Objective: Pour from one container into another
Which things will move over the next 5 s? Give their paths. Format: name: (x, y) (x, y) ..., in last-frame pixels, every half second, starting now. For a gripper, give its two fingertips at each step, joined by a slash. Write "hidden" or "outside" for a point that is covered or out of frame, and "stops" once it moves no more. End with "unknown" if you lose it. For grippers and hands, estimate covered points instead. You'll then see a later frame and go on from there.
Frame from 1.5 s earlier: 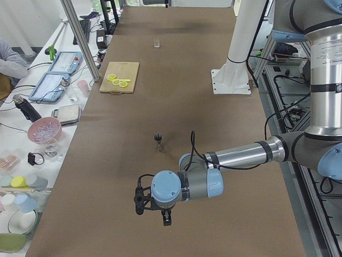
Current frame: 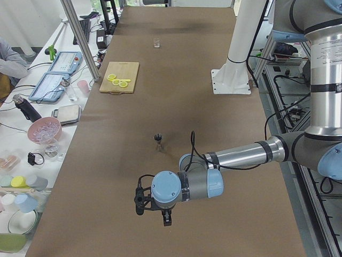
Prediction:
robot's right gripper: (167, 8)/(166, 4) (167, 8)/(166, 4) (167, 8)/(166, 4) (167, 8)/(166, 4) (167, 8)/(166, 4) (167, 8)/(166, 4) (167, 8)/(166, 4) (164, 7)/(163, 3) (161, 7)/(159, 3) (157, 11)/(153, 7) (156, 19)/(150, 15)

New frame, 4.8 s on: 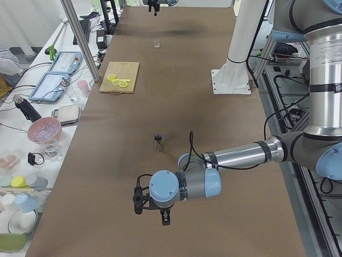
robot's left gripper: (166, 217)/(164, 195) (166, 217)/(164, 195) (165, 217)/(164, 194) (165, 217)/(164, 194) (165, 217)/(164, 194) (165, 217)/(164, 194) (165, 216)/(163, 194) (162, 212)/(161, 190) (153, 196)/(156, 175) (141, 175)/(152, 158) (142, 164)/(154, 151)
robot's right gripper: (156, 16)/(151, 12) (157, 23)/(150, 20) (159, 28)/(151, 26) (160, 31)/(151, 29) (160, 33)/(151, 32) (160, 35)/(151, 34) (161, 38)/(151, 37) (160, 41)/(151, 40) (160, 43)/(150, 41) stops

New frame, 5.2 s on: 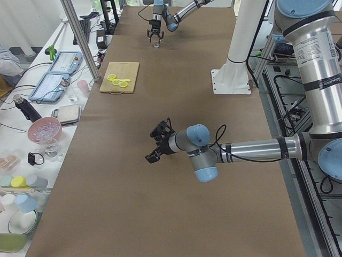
steel jigger: hidden hidden (158, 142) (158, 142) (158, 142) (158, 142) (158, 142) (158, 142) (158, 141) (158, 137) (157, 133)
small clear glass cup: (157, 43) (157, 43) (157, 43) (155, 42) (153, 41) (151, 39) (149, 36) (148, 33) (147, 31) (149, 29) (150, 28)
robot's left gripper: (146, 158)/(157, 146) (153, 148)/(162, 137) (159, 147)/(165, 134) (164, 147)/(168, 133) (171, 146)/(174, 133) (171, 148)/(173, 135) (170, 152)/(170, 139) (167, 151)/(166, 139) (162, 151)/(161, 139) (157, 151)/(156, 142) (154, 143)/(153, 140)
robot's right gripper: (159, 45)/(151, 43) (159, 45)/(152, 44) (160, 46)/(153, 45) (159, 47)/(154, 46) (157, 46)/(152, 45) (152, 43)/(147, 42) (149, 41)/(143, 39) (148, 38)/(143, 37) (151, 34)/(145, 32) (154, 31)/(148, 30) (154, 31)/(148, 30)

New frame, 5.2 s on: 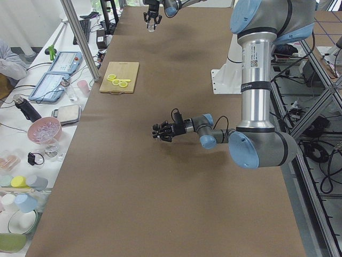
steel jigger: (157, 132) (154, 104) (150, 76) (145, 53) (140, 38) (144, 37) (149, 35) (151, 35) (153, 35) stops
small clear glass cup: (151, 27) (152, 25) (153, 24) (152, 22) (150, 20) (150, 20) (151, 19) (150, 17) stops
robot's left gripper: (153, 134)/(153, 131) (152, 102)/(152, 100) (151, 74)/(151, 72) (136, 57)/(137, 56) (137, 41)/(138, 39) (143, 39)/(144, 38) (147, 39)/(148, 38) (149, 39)/(151, 37) (151, 38)/(153, 37) stops
robot's right gripper: (154, 31)/(149, 29) (155, 31)/(149, 30) (156, 28)/(150, 27) (155, 26)/(149, 25) (153, 24)/(147, 23) (153, 26)/(147, 25) (155, 23)/(148, 22) (153, 19)/(147, 18) stops

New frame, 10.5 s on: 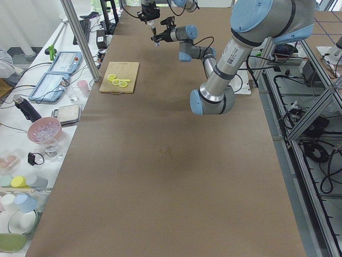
steel jigger: (155, 36) (154, 35) (153, 34) (152, 46) (151, 71) (150, 95) (154, 125) (152, 138) (150, 143) stops
small clear glass cup: (150, 22) (150, 17) (149, 11) (150, 12) (152, 17) (155, 23) (157, 30) (160, 39) (163, 46) (168, 51) (170, 55)
robot's left gripper: (152, 41)/(154, 39) (152, 39)/(153, 38) (151, 38)/(153, 37) (147, 41)/(149, 40) (144, 61)/(146, 60) (146, 97)/(148, 95) (152, 129)/(153, 126) (150, 143)/(150, 140) (147, 152)/(147, 149) (146, 150)/(145, 147) (144, 147)/(144, 144)
robot's right gripper: (154, 23)/(147, 25) (155, 22)/(148, 24) (152, 15)/(145, 16) (153, 14)/(146, 14) (154, 21)/(147, 21) (158, 28)/(152, 27) (161, 33)/(155, 33) (162, 42)/(156, 41) (167, 51)/(161, 50) (172, 56)/(166, 56) (174, 58)/(168, 58)

